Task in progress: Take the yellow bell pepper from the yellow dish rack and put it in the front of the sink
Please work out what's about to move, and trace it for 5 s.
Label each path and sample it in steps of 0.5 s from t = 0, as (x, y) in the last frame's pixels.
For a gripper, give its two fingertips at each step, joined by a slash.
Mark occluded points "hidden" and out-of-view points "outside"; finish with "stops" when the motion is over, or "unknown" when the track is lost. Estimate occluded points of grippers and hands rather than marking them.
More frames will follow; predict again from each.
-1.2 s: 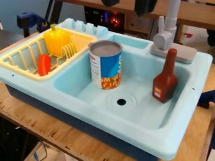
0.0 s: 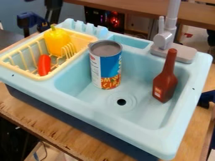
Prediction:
yellow bell pepper: (57, 42) (57, 42) (57, 42) (57, 42) (57, 42) (57, 42) (57, 42) (56, 39) (55, 19) (66, 20) (110, 48)
black robot gripper: (34, 0)/(51, 9) (23, 10)/(40, 17) (28, 17)/(44, 24) (36, 22)/(52, 28) (40, 22)/(57, 28) (44, 24)/(58, 29) (47, 27)/(57, 30) (51, 25)/(56, 27) (53, 3)/(57, 5) (63, 1)/(68, 2) (105, 29)/(111, 32)

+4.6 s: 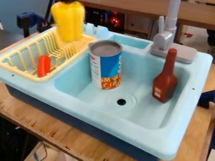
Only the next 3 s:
yellow bell pepper: (68, 21) (120, 55) (141, 91) (140, 104) (138, 112) (137, 111) (134, 109)
black robot gripper: (65, 1)/(70, 2) (116, 37)/(121, 39) (138, 74)/(145, 77) (137, 89)/(144, 92) (136, 98)/(143, 102) (134, 96)/(147, 103) (131, 87)/(156, 102)

